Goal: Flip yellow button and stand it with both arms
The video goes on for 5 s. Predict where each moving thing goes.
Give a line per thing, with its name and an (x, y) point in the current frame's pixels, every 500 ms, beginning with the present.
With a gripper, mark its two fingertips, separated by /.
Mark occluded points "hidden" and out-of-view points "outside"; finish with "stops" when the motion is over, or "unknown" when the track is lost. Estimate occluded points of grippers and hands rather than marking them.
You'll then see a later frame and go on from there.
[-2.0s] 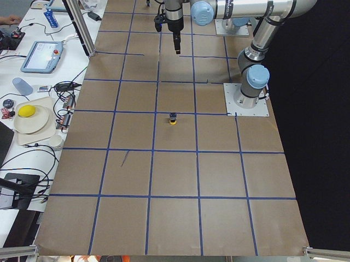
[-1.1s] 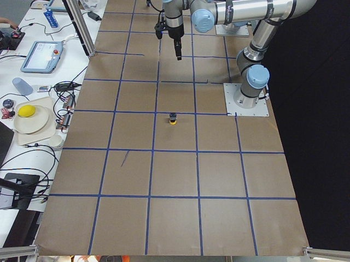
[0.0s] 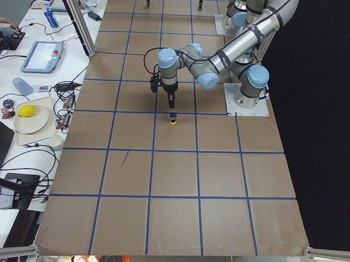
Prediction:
yellow push button with black body: (173, 118) (173, 118) (173, 118) (173, 118) (173, 118) (171, 112) (168, 101) hidden hidden hidden hidden
robot's left gripper: (173, 111)/(173, 98) (175, 118)/(175, 105) (175, 124)/(176, 111) (175, 124)/(176, 113) (176, 123)/(176, 115) (173, 117)/(174, 113) (170, 88)/(170, 83) (168, 53)/(166, 47) (165, 29)/(162, 23) (165, 5)/outside (166, 2)/outside

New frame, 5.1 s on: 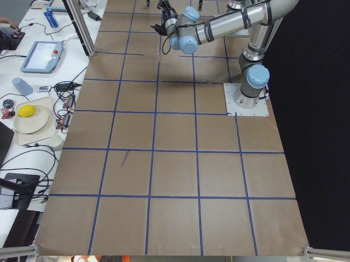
robot's left gripper: (166, 2)/outside outside outside outside outside outside outside (177, 12)/outside (173, 49)/(169, 35) (173, 57)/(172, 45) (174, 55)/(174, 44)
robot's right gripper: outside outside outside/(166, 1) outside outside outside outside outside outside outside (171, 1)/outside

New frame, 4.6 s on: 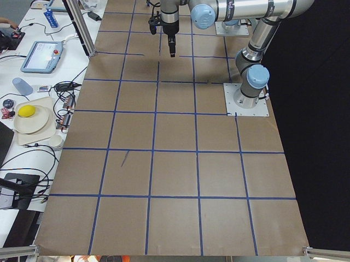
robot's right gripper: outside (171, 1)/outside (172, 0)/outside outside (172, 2)/outside (171, 2)/outside (172, 0)/outside outside outside outside outside

